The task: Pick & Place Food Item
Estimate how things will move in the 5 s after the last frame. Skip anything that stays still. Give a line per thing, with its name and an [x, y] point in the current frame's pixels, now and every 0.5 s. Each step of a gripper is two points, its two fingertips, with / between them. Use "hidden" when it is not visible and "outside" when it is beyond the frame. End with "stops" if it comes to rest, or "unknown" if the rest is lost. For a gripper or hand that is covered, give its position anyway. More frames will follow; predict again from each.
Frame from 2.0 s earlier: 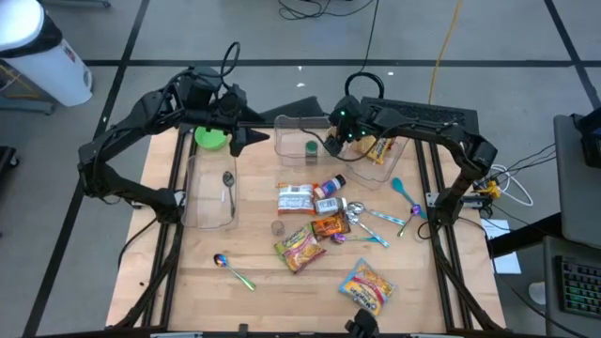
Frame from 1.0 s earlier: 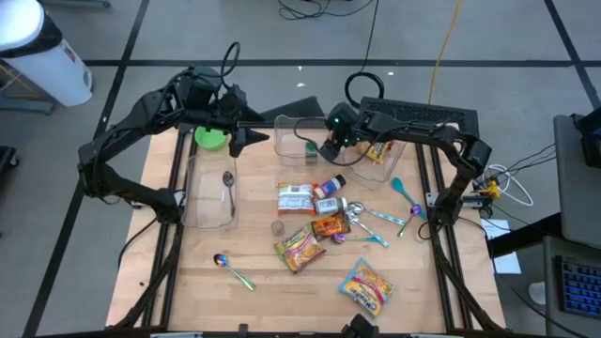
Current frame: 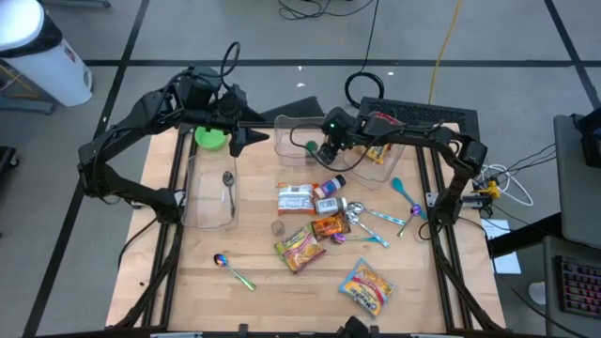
robot's left gripper: [266, 120]/[269, 136] [266, 120]/[269, 136] [266, 120]/[269, 136] [266, 120]/[269, 136] [266, 120]/[269, 136] [266, 120]/[269, 136] [266, 120]/[269, 136] [265, 120]/[269, 136] [233, 116]/[236, 133] [232, 144]/[231, 156] [268, 176]/[265, 186]
robot's right gripper: [323, 148]/[332, 138] [321, 149]/[330, 139] [322, 153]/[332, 143] [321, 155]/[331, 144] [320, 155]/[329, 144] [319, 156]/[330, 144] [317, 151]/[328, 138] [319, 134]/[329, 119] [312, 132]/[321, 119] [313, 144]/[316, 134] [304, 163]/[307, 148]

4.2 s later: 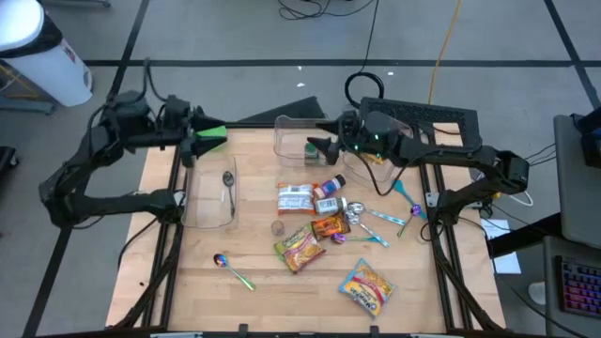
robot's left gripper: [226, 123]/[228, 138] [248, 158]/[246, 168] [268, 201]/[265, 211] [242, 239]/[247, 246] [228, 271]/[241, 270] [219, 273]/[238, 269] [220, 271]/[240, 268] [224, 263]/[243, 265] [227, 262]/[232, 282] [229, 248]/[222, 266] [231, 261]/[221, 278]
robot's right gripper: [308, 139]/[315, 126] [312, 149]/[314, 138] [300, 180]/[303, 163] [301, 188]/[303, 168] [313, 197]/[312, 175] [317, 209]/[313, 187] [318, 212]/[313, 191] [318, 213]/[313, 191] [323, 222]/[315, 201] [312, 199]/[313, 179] [312, 199]/[315, 180]

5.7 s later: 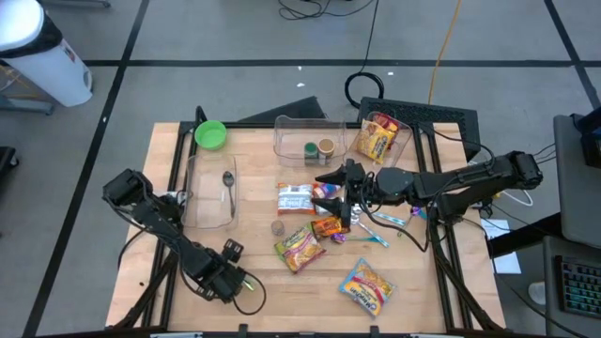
iridescent metal spoon: [233, 270] [236, 268] [239, 267] [255, 234] [286, 187] [307, 179] [317, 183] [326, 180] [332, 172] [332, 171] [336, 166]
robot's left gripper: [232, 263]/[222, 279] [232, 265]/[228, 272] [228, 267]/[228, 268] [248, 249]/[248, 249] [288, 181]/[288, 181] [316, 184]/[316, 184] [317, 188]/[317, 189] [331, 181]/[331, 182] [338, 173]/[338, 173] stops
robot's right gripper: [312, 199]/[316, 180] [312, 200]/[316, 180] [312, 200]/[316, 181] [321, 192]/[324, 171] [340, 190]/[336, 170] [346, 197]/[330, 183] [353, 197]/[335, 189] [356, 194]/[334, 191] [353, 193]/[335, 192] [342, 191]/[338, 191] [340, 189]/[340, 189]

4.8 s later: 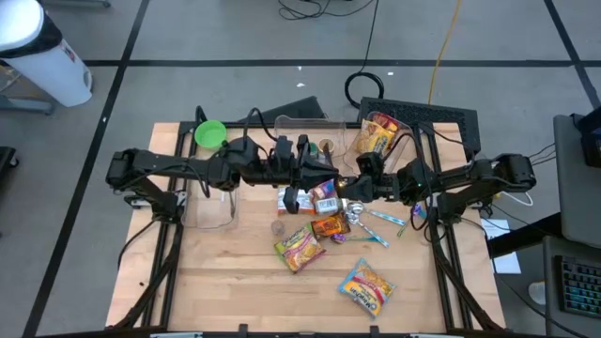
iridescent metal spoon: [332, 170] [341, 159] [350, 148] [342, 157] [331, 171] [321, 186] [319, 190] stops
robot's left gripper: [338, 177]/[338, 178] [338, 168]/[338, 172] [336, 150]/[334, 162] [327, 154]/[329, 165] [309, 163]/[314, 176] [293, 156]/[299, 172] [308, 185]/[309, 200] [312, 177]/[311, 192] [312, 175]/[311, 189] [313, 181]/[313, 185] [313, 186]/[313, 188]
robot's right gripper: [340, 190]/[339, 190] [340, 187]/[340, 187] [352, 165]/[352, 165] [361, 166]/[361, 166] [353, 180]/[353, 180] [343, 192]/[343, 192] [339, 193]/[339, 193] stops

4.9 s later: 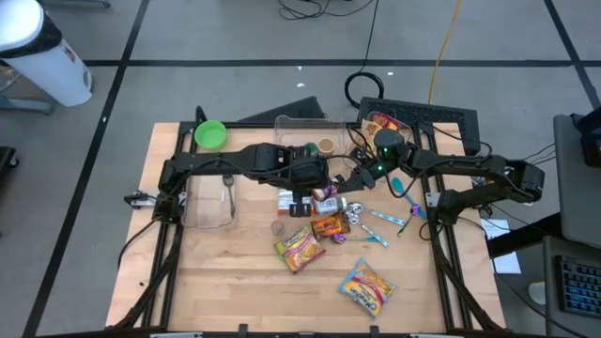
iridescent metal spoon: [317, 191] [314, 186] [304, 167] [263, 162] [244, 173] [234, 187] [227, 185] [225, 188] [226, 191] stops
robot's left gripper: [313, 186]/[313, 187] [312, 187]/[313, 189] [297, 174]/[297, 175] [257, 167]/[259, 167] [246, 184]/[247, 184] [236, 192]/[237, 192] [217, 187]/[219, 186] [219, 188]/[220, 188] [224, 196]/[224, 196] [227, 200]/[227, 200] [230, 200]/[230, 200]
robot's right gripper: [337, 190]/[337, 190] [336, 187]/[336, 187] [346, 150]/[342, 150] [353, 144]/[347, 145] stops

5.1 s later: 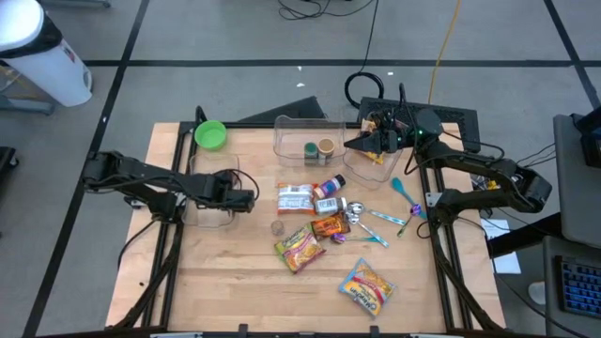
robot's left gripper: [231, 200]/[231, 200] [232, 203]/[232, 203] [230, 205]/[230, 205] [227, 205]/[230, 205] [225, 207]/[235, 208] [229, 193]/[235, 192] [231, 126]/[231, 132] [273, 142]/[272, 147] [292, 179]/[292, 188] [281, 188]/[281, 198] [285, 201]/[283, 218]
robot's right gripper: [350, 144]/[345, 144] [349, 142]/[344, 142] [348, 141]/[344, 141] [348, 141]/[344, 141] [348, 141]/[344, 141] [348, 137]/[343, 138] [341, 159]/[336, 156] [338, 168]/[333, 163] [330, 160]/[328, 153] [331, 163]/[329, 156] [320, 187]/[320, 177]

